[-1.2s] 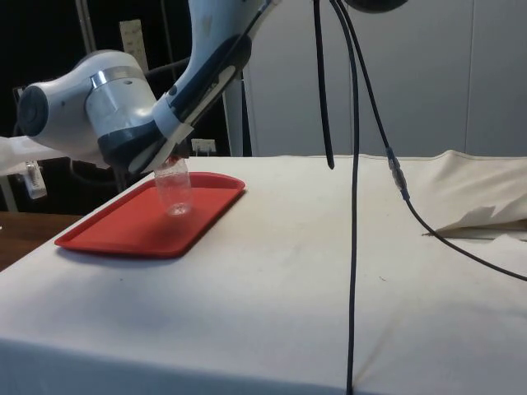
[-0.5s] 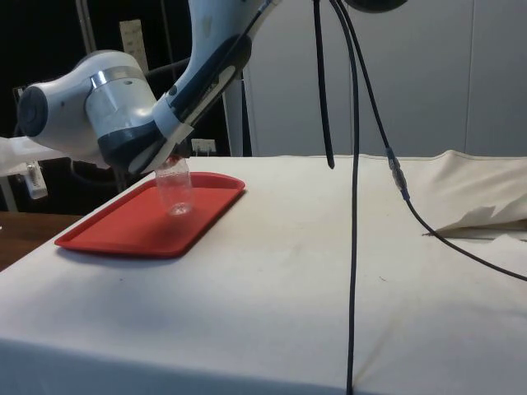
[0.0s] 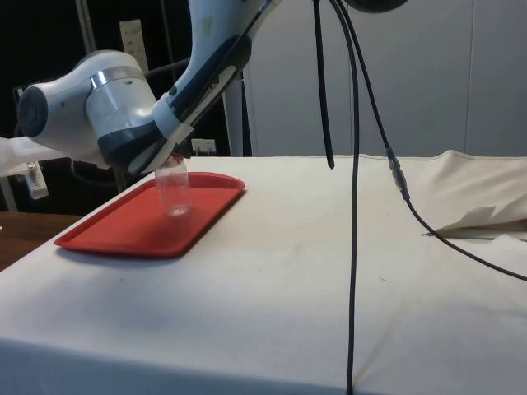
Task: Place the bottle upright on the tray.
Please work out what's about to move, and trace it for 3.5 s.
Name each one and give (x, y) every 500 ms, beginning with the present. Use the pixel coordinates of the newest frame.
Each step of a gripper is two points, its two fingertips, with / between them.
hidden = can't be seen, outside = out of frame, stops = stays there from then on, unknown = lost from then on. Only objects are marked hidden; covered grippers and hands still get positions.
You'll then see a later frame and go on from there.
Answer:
robot gripper: (163, 160)/(185, 150) (159, 159)/(185, 147) (150, 149)/(179, 138) (144, 133)/(174, 126) (136, 118)/(167, 118) (129, 101)/(162, 101) (124, 83)/(157, 84) (122, 72)/(155, 73)

